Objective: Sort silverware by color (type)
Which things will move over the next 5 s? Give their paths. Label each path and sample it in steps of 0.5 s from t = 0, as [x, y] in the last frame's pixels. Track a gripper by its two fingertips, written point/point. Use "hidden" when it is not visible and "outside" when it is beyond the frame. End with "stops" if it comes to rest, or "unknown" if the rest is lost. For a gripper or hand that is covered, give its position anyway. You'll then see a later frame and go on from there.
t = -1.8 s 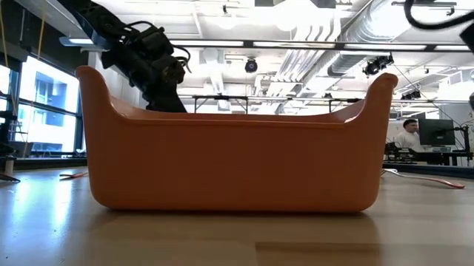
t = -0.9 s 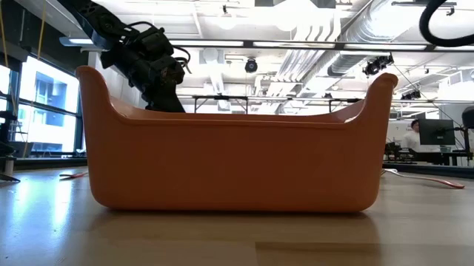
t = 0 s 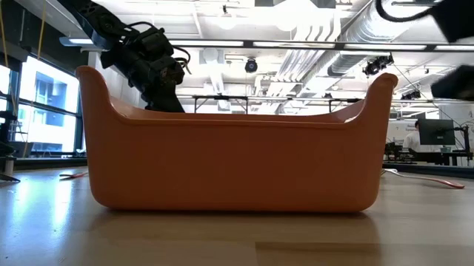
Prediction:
orange-handled spoon: hidden [390, 66] [284, 77] hidden hidden hidden hidden hidden hidden hidden hidden
robot's left gripper: [185, 118]/[185, 118] [186, 117]/[186, 117] [190, 116]/[190, 116] [189, 117]/[189, 117] [189, 118]/[189, 118] [188, 119]/[188, 119] [188, 119]/[188, 119] [188, 116]/[188, 116] [173, 115]/[173, 115] [165, 133]/[165, 133] [155, 148]/[155, 148]
robot's right gripper: outside [390, 75]/[390, 75] [284, 81]/[284, 81] [252, 119]/[252, 119] [240, 138]/[240, 138] [240, 152]/[240, 152] [238, 152]/[238, 152] [244, 135]/[246, 135] [225, 95]/[225, 95] [214, 88]/[214, 88] [280, 57]/[280, 57]

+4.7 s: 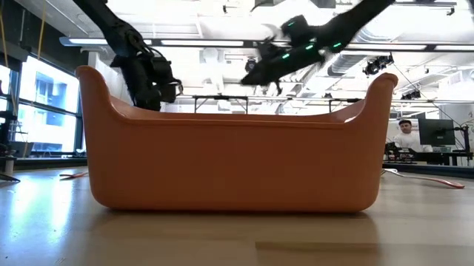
black fork: hidden hidden hidden hidden hidden hidden [170, 100] [198, 94] [216, 100] hidden hidden
robot's left gripper: [158, 138]/[158, 138] [149, 158]/[149, 159] [148, 162]/[148, 163] [147, 157]/[146, 157] [137, 167]/[136, 167] [147, 155]/[147, 155] [175, 108]/[175, 108] [218, 82]/[218, 82] [250, 106]/[250, 106] [249, 144]/[249, 144] [251, 136]/[255, 133]
robot's right gripper: [240, 81]/[240, 81] [297, 49]/[297, 49] [305, 49]/[305, 49] [305, 50]/[305, 50] [305, 50]/[305, 50] [305, 50]/[305, 50] [306, 55]/[306, 55] [306, 56]/[306, 56] [308, 60]/[308, 60] [310, 64]/[310, 64] [310, 65]/[310, 65]

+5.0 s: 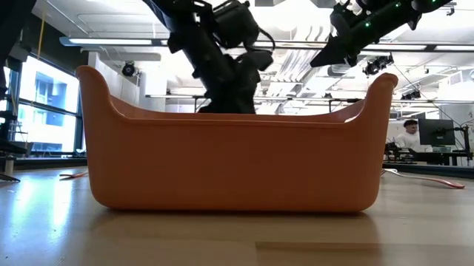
robot's left gripper: [251, 136]/[255, 133] [253, 94]/[253, 94] [206, 95]/[206, 95] [162, 126]/[162, 126] [160, 132]/[160, 132] [127, 137]/[134, 134] [123, 150]/[131, 149] [126, 155]/[133, 156] [132, 168]/[134, 168] [145, 131]/[145, 131] [161, 82]/[161, 82]
robot's right gripper: [310, 65]/[310, 65] [311, 66]/[311, 66] [301, 74]/[301, 74] [294, 96]/[294, 96] [282, 79]/[282, 79] [283, 80]/[283, 80] [281, 78]/[281, 78] stops

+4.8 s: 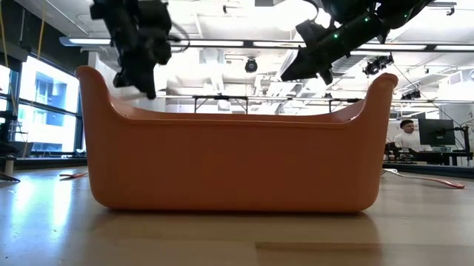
pale-handled fork: [142, 95] [174, 46] [203, 33] [212, 76] [221, 118] hidden hidden hidden hidden hidden hidden
robot's left gripper: [152, 99]/[152, 99] [194, 48]/[194, 47] [231, 39]/[232, 38] [237, 94]/[237, 93] [230, 127]/[232, 125] [234, 65]/[238, 57] [211, 66]/[211, 66] [217, 83]/[217, 83] [210, 88]/[210, 88] [207, 93]/[207, 93] [205, 95]/[205, 95]
robot's right gripper: [281, 78]/[281, 78] [280, 77]/[280, 77] [280, 78]/[280, 78] [282, 81]/[282, 81] [281, 80]/[281, 80] [281, 80]/[281, 80] [282, 82]/[282, 82] [317, 117]/[317, 117] [387, 138]/[397, 139] [376, 171]/[388, 170] [385, 176]/[395, 175]

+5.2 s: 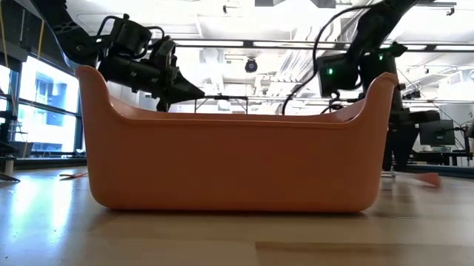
orange-handled fork: [411, 177] [403, 177] [405, 177] [394, 176] [369, 175] [370, 175] [372, 174] hidden hidden [250, 88] hidden
robot's left gripper: [205, 96]/[205, 96] [205, 96]/[205, 96] [205, 96]/[205, 96] [200, 101]/[200, 101] [185, 114]/[185, 114] stops
robot's right gripper: [388, 172]/[400, 171] [374, 171]/[389, 170] [379, 179]/[384, 179] [318, 140]/[318, 140] [291, 109]/[292, 109] [321, 160]/[328, 162] [337, 179]/[339, 179] [307, 140]/[307, 140] [266, 112]/[266, 112] [255, 117]/[255, 117] [259, 143]/[260, 143]

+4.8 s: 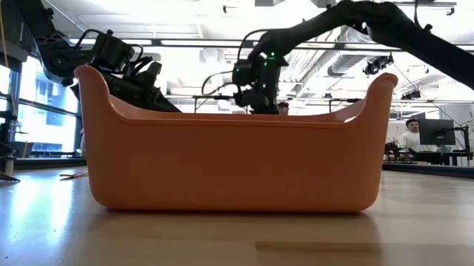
black spoon: hidden hidden hidden hidden hidden hidden [363, 173] hidden [290, 87] hidden hidden
robot's left gripper: [183, 115]/[183, 115] [183, 115]/[183, 115] [183, 116]/[183, 116] [183, 116]/[183, 116] [180, 123]/[180, 123] [179, 124]/[179, 124] [179, 124]/[179, 124] [182, 124]/[182, 124] [178, 130]/[178, 130] stops
robot's right gripper: [259, 138]/[259, 138] [251, 131]/[253, 132] [223, 100]/[223, 100] [262, 94]/[262, 94] [335, 145]/[338, 146] [348, 171]/[357, 171] [349, 175]/[350, 175] [332, 140]/[332, 140] [285, 81]/[285, 81] [239, 124]/[239, 124] [235, 156]/[235, 156]

